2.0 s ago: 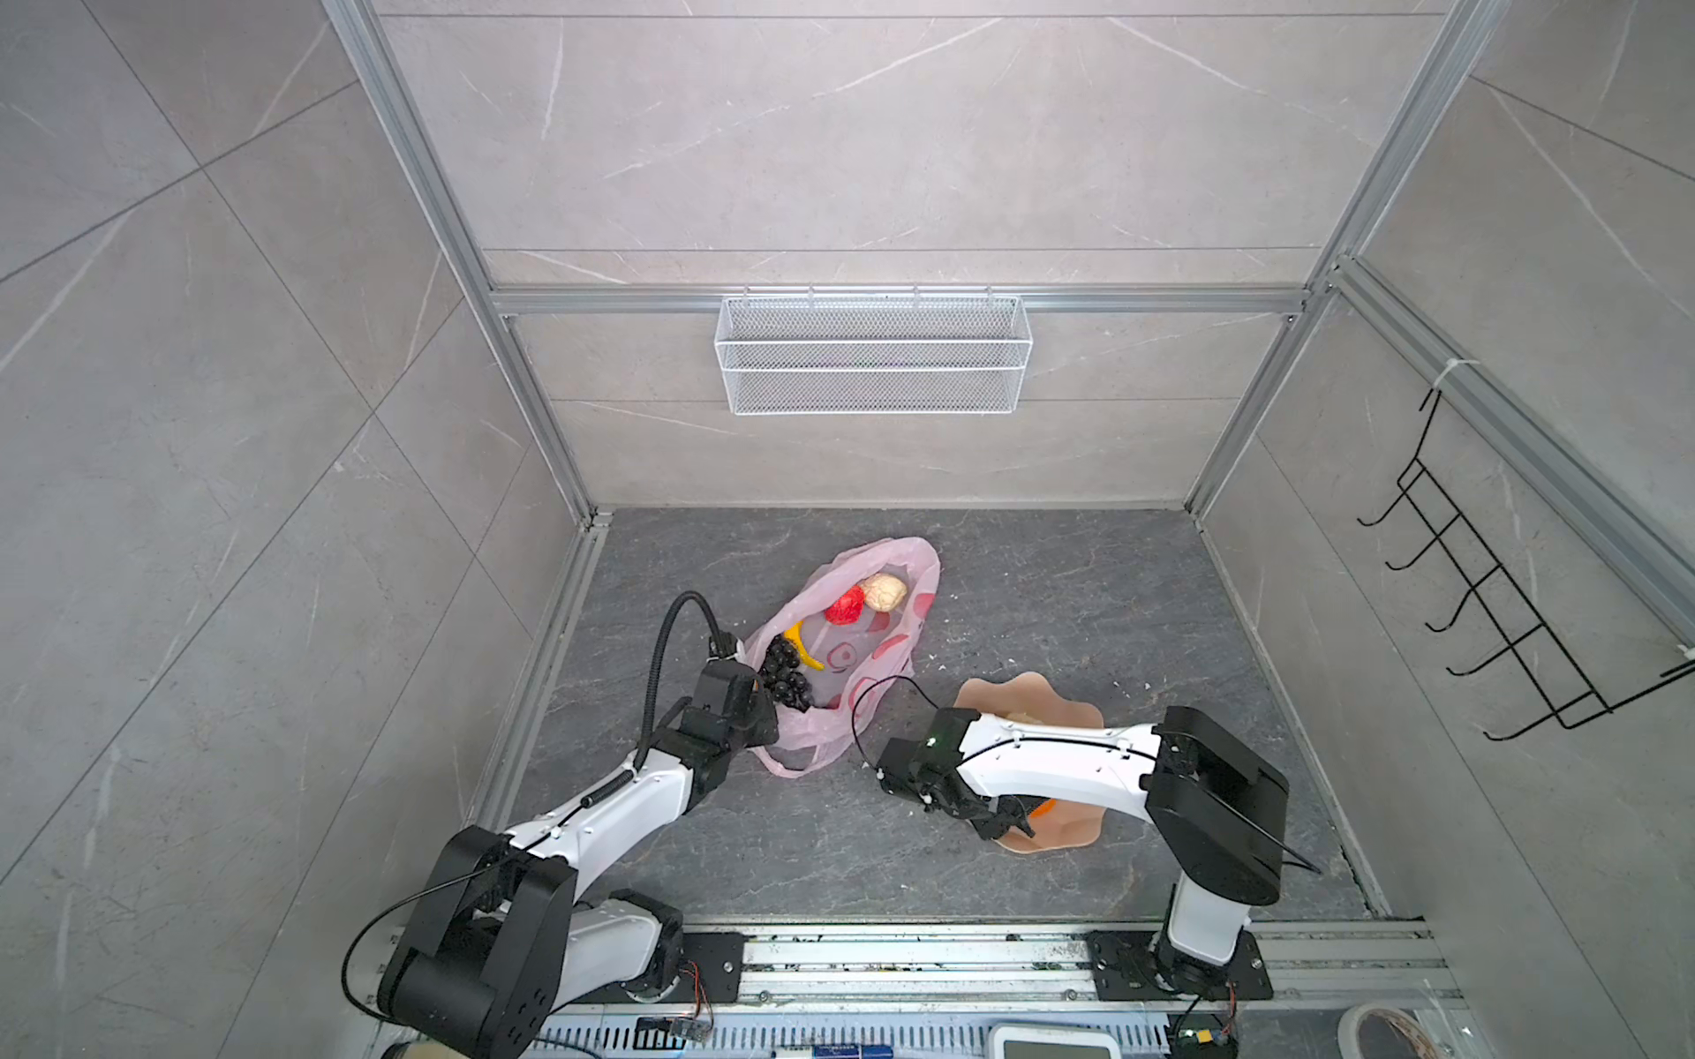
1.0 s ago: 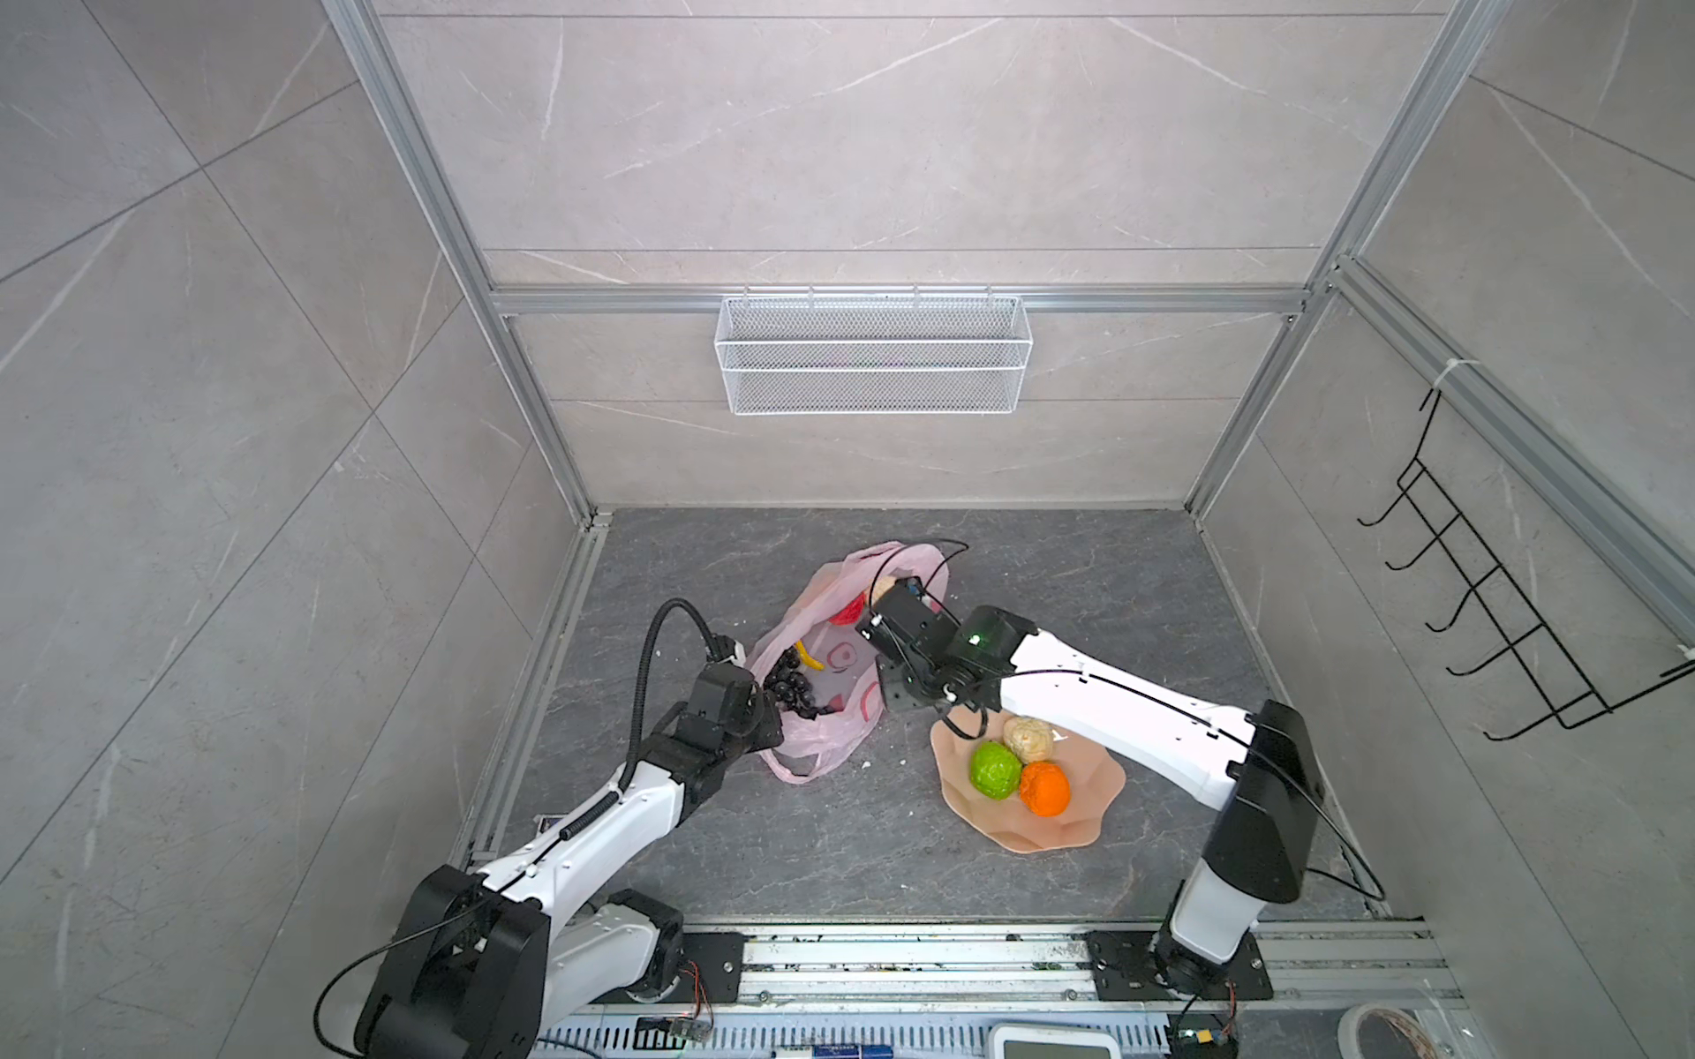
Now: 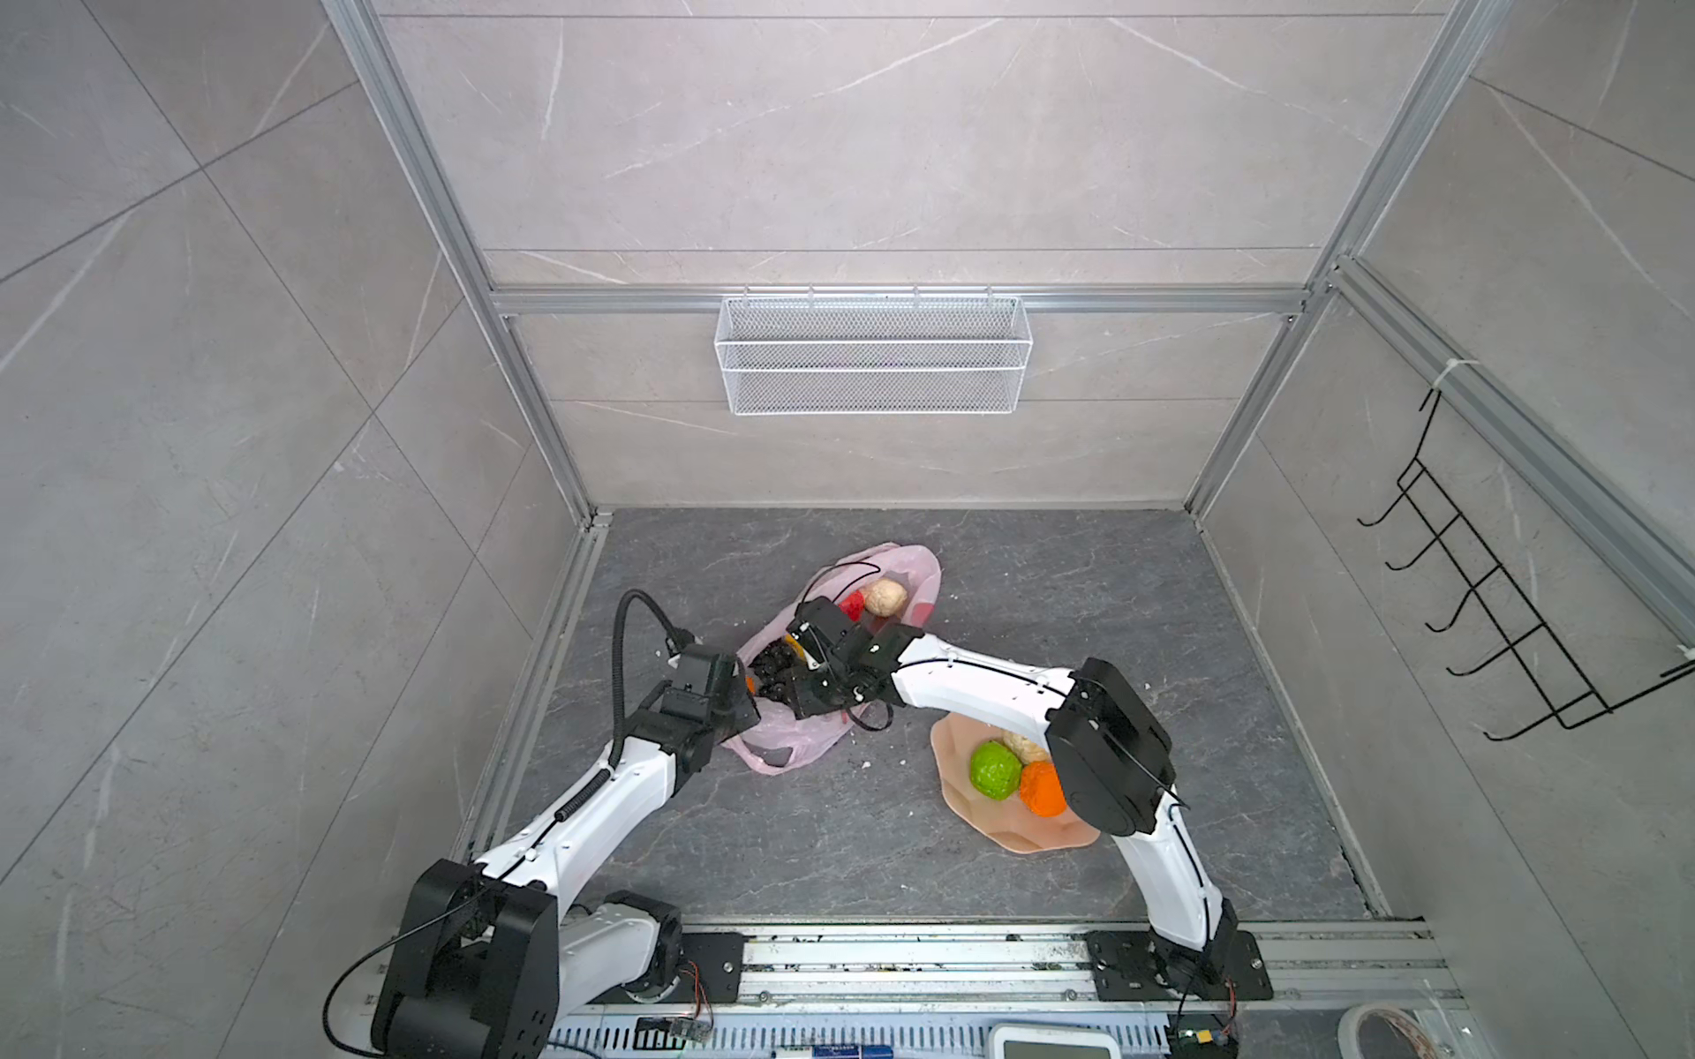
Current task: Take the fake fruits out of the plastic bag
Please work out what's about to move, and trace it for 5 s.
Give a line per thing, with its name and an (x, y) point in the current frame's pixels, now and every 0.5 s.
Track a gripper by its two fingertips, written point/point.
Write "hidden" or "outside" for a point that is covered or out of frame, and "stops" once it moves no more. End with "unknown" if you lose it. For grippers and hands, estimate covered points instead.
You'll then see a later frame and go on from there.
pink plastic bag: (834, 654) (830, 663) (828, 665) (827, 667) (826, 668) (826, 669) (828, 672) (827, 675) (821, 677) (806, 667) (789, 654)
cream pear-shaped fruit: (885, 598) (885, 605) (883, 606) (880, 606) (879, 606) (879, 604) (879, 606) (877, 608) (870, 609) (846, 598) (818, 585)
red apple: (850, 606) (850, 617) (847, 621) (844, 624) (842, 625) (840, 625) (840, 627) (837, 630) (830, 630) (810, 620) (787, 609)
left gripper: (742, 699)/(750, 707) (728, 706)/(736, 714) (726, 710)/(734, 718) (726, 713)/(734, 721) (727, 717)/(735, 725) (730, 722)/(738, 730) (735, 731)/(743, 739) stops
right gripper: (763, 675)/(776, 707) (749, 675)/(763, 709) (743, 675)/(755, 710) (738, 675)/(749, 710) (738, 679)/(749, 711) (743, 682)/(754, 714) (746, 687)/(757, 719) (732, 690)/(745, 722) (720, 689)/(733, 721) (711, 685)/(724, 717) (704, 681)/(717, 713)

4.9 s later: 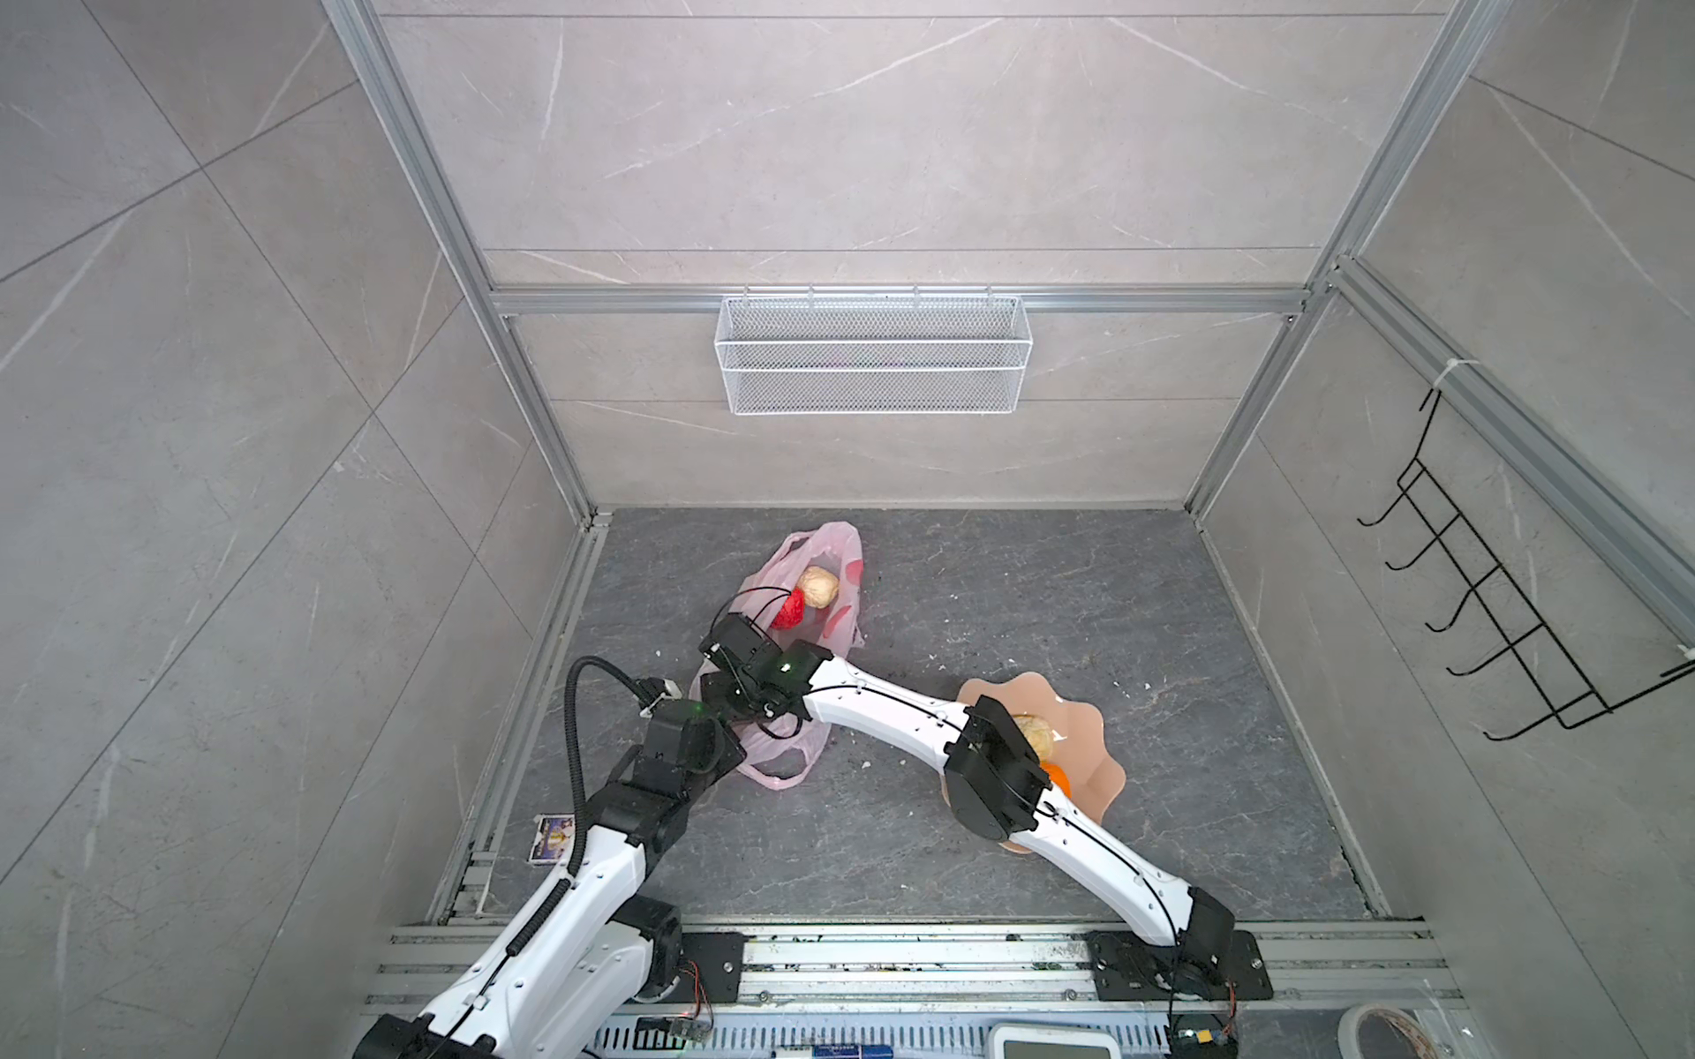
left gripper: (728, 736)/(736, 744) (728, 741)/(736, 749) (718, 733)/(726, 741) (726, 706)/(734, 714) stops
right gripper: (702, 680)/(715, 712) (715, 688)/(728, 720) (728, 680)/(742, 712) (827, 668)/(842, 700) (904, 683)/(925, 709) (932, 713)/(959, 737) (930, 726)/(957, 750) stops

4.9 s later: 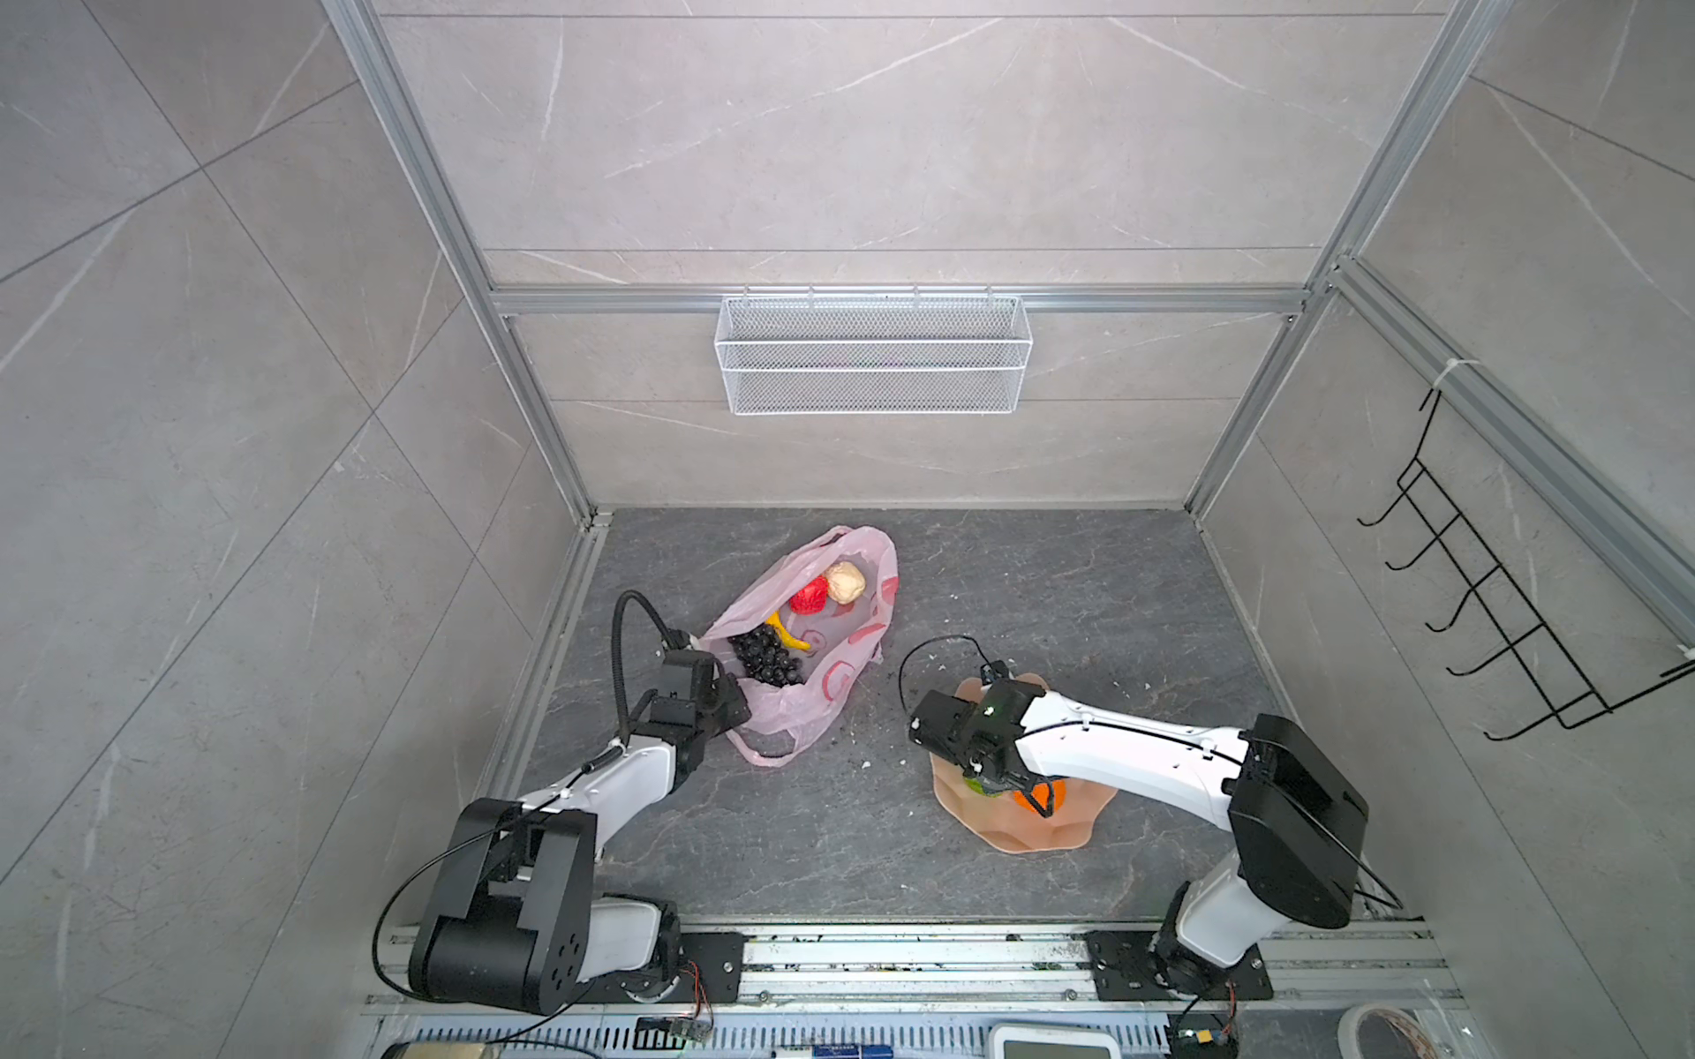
pink plastic bag: (802, 643) (802, 643) (802, 643) (809, 642) (812, 641) (810, 641) (808, 650) (805, 658) (802, 667) (823, 668) (834, 667)
cream pear-shaped fruit: (845, 582) (845, 582) (845, 582) (845, 579) hidden hidden hidden hidden hidden (893, 614) (921, 630)
red apple: (808, 593) (808, 593) (808, 593) (809, 593) (810, 593) (810, 593) (810, 600) (810, 607) (810, 614) (834, 620) (846, 622)
yellow banana: (787, 633) (787, 633) (787, 633) (793, 634) (797, 635) (797, 635) (795, 642) (794, 648) (792, 654) (807, 655) (815, 654)
left gripper: (731, 696)/(739, 704) (731, 696)/(739, 704) (731, 696)/(739, 704) (745, 703)/(753, 711) (753, 707)/(761, 715) (750, 707)/(757, 715) (744, 715)/(752, 723) (739, 723)/(747, 731) (734, 731)/(742, 739) (742, 713)/(750, 721) (748, 704)/(756, 712)
right gripper: (919, 733)/(948, 757) (919, 722)/(956, 752) (921, 716)/(960, 748) (906, 686)/(938, 720) (868, 629)/(893, 662) (824, 567)/(845, 596) (827, 574)/(846, 604) (831, 581)/(847, 612) (834, 588)/(847, 620) (872, 598)/(875, 633) (922, 622)/(914, 655)

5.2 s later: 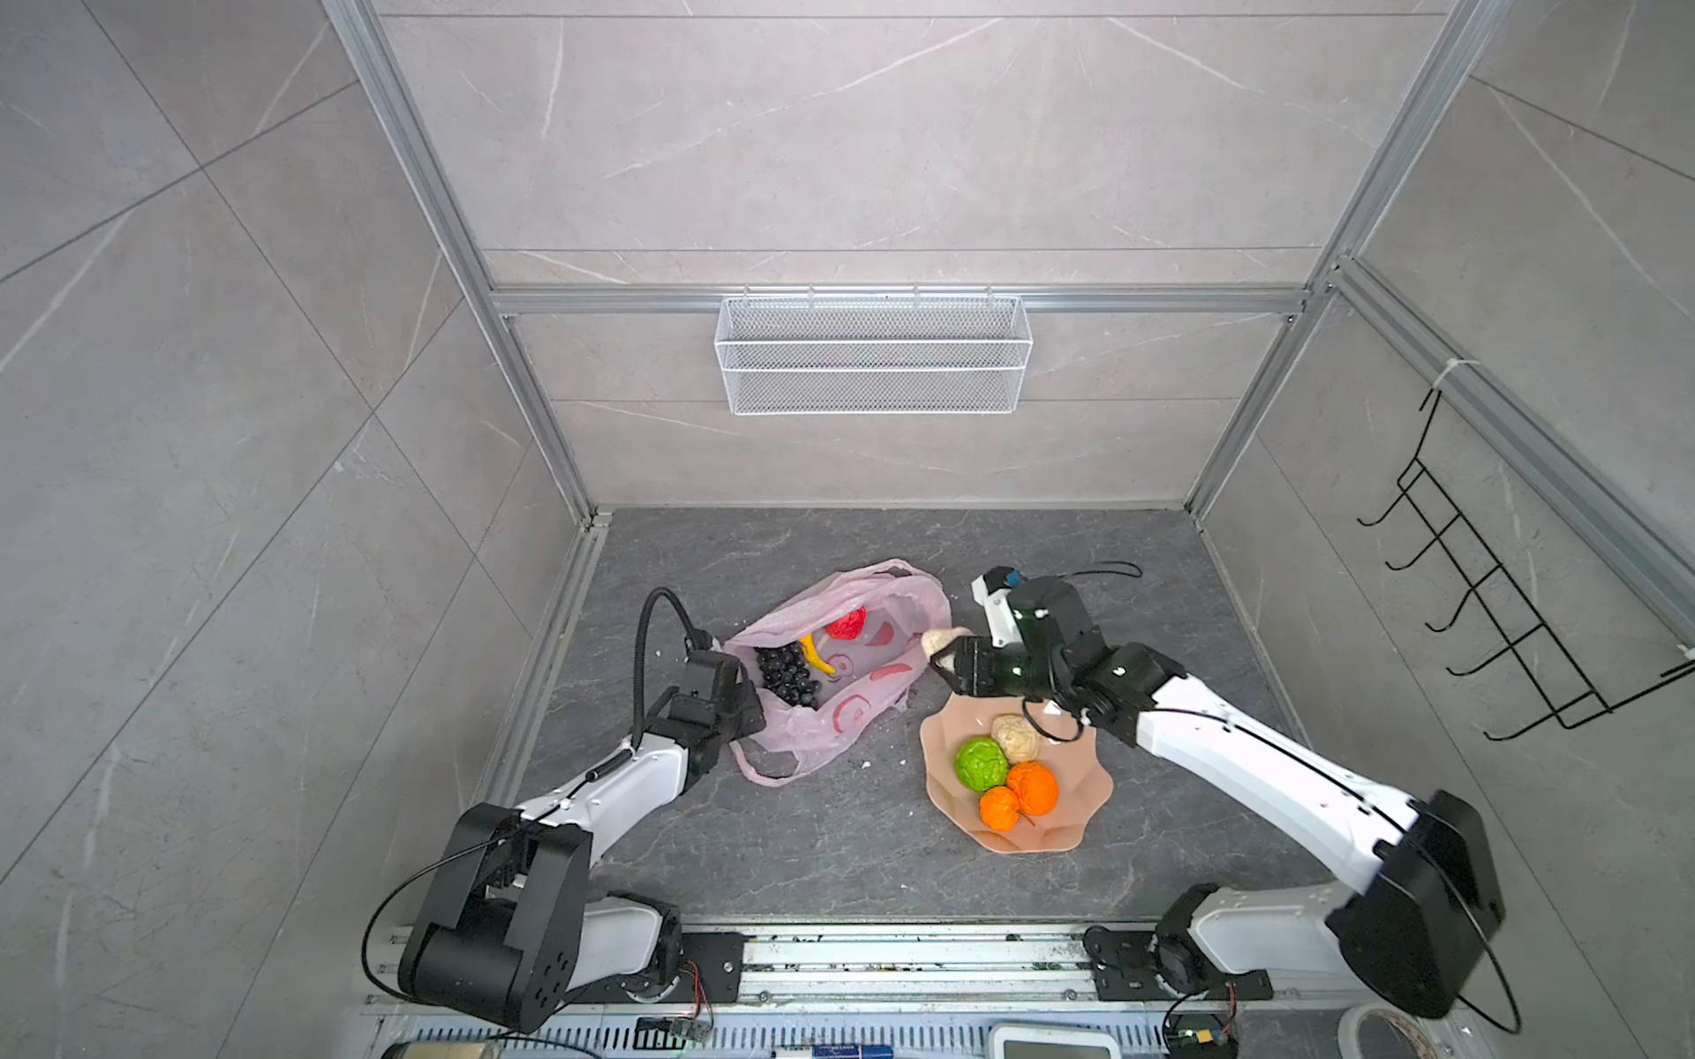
cream pear-shaped fruit: (945, 643) (1009, 702) (1025, 698) (1026, 711) (1028, 742) (1030, 744) (1030, 746) (1033, 747) (1039, 749) (1054, 749) (1059, 749)
right gripper: (951, 638)/(938, 670) (1014, 696)/(999, 725) (1036, 693)/(1017, 722) (1046, 705)/(1025, 735) (1052, 734)/(1031, 766) (1054, 736)/(1035, 768) (1052, 738)/(1035, 770) (1052, 739)/(1035, 771) (1065, 743)/(1033, 774) (1062, 718)/(1034, 740) (985, 645)/(972, 676)

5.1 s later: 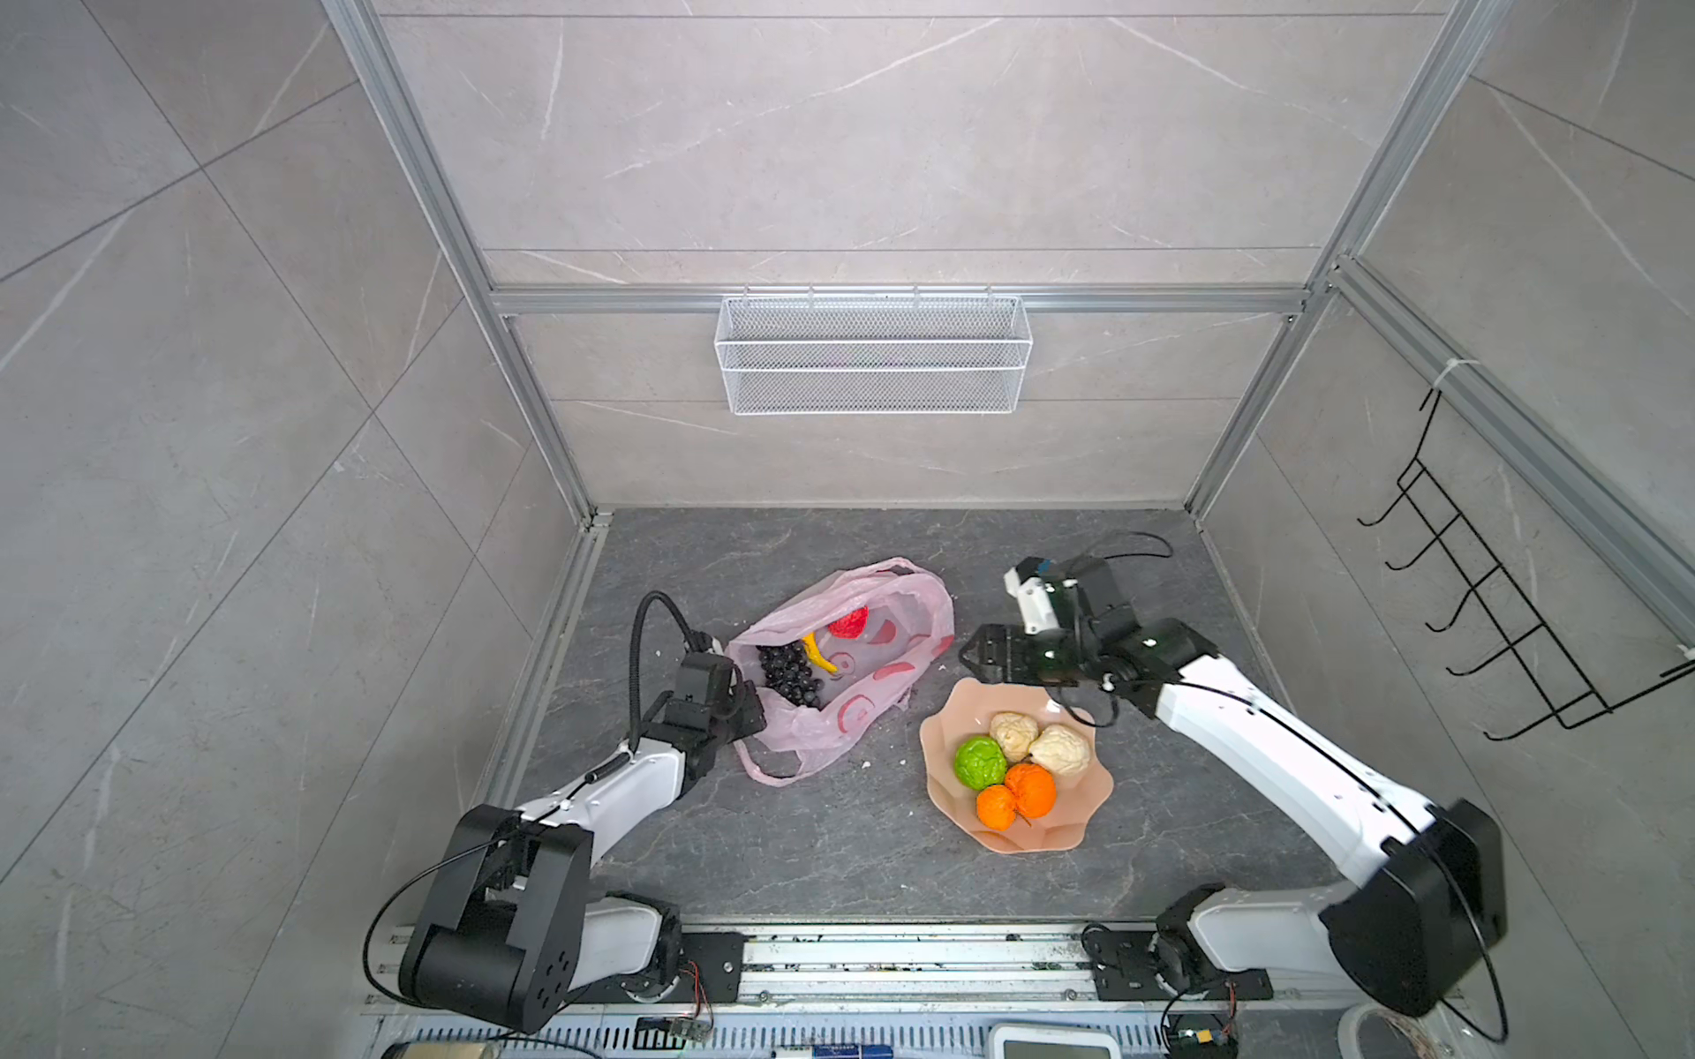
red apple: (847, 622) (855, 612) hidden hidden (855, 630) (882, 651) (923, 675) (962, 697) (959, 710) stops
right gripper: (975, 635)/(964, 667) (871, 617)/(866, 654) (834, 590)/(834, 627) (834, 597)/(838, 633) (834, 604)/(842, 638) (867, 623)/(872, 659) (911, 646)/(916, 683) (951, 668)/(954, 705) (950, 681)/(961, 716) (950, 688)/(966, 720) (962, 685)/(977, 721)

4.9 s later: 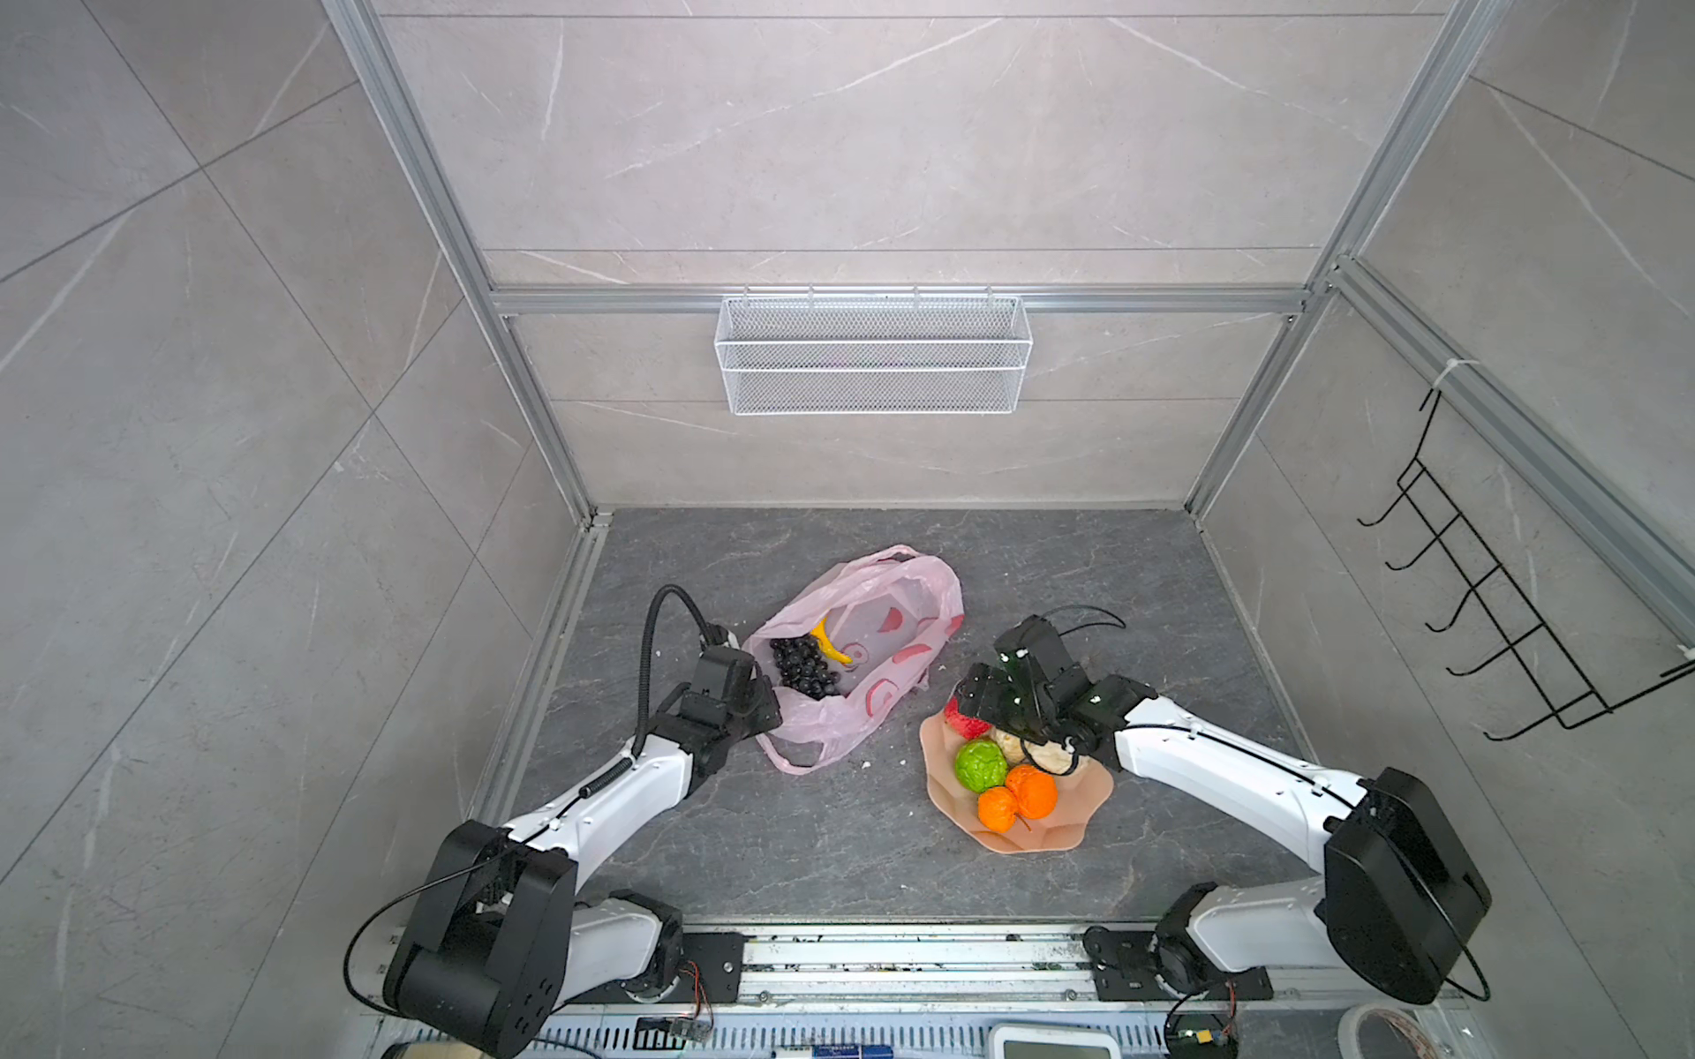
yellow banana: (829, 643) (829, 643) (829, 643) (829, 643) (829, 641) (829, 643) (836, 643) (845, 643) (852, 647) (857, 645) (863, 633)
right gripper: (959, 686)/(975, 720) (977, 683)/(985, 725) (975, 678)/(983, 720) (890, 641)/(890, 678) (829, 622)/(834, 659) (813, 618)/(825, 650) (815, 620)/(830, 649) (821, 625)/(837, 649) (826, 628)/(842, 649) (833, 627)/(848, 649) (837, 617)/(850, 641)

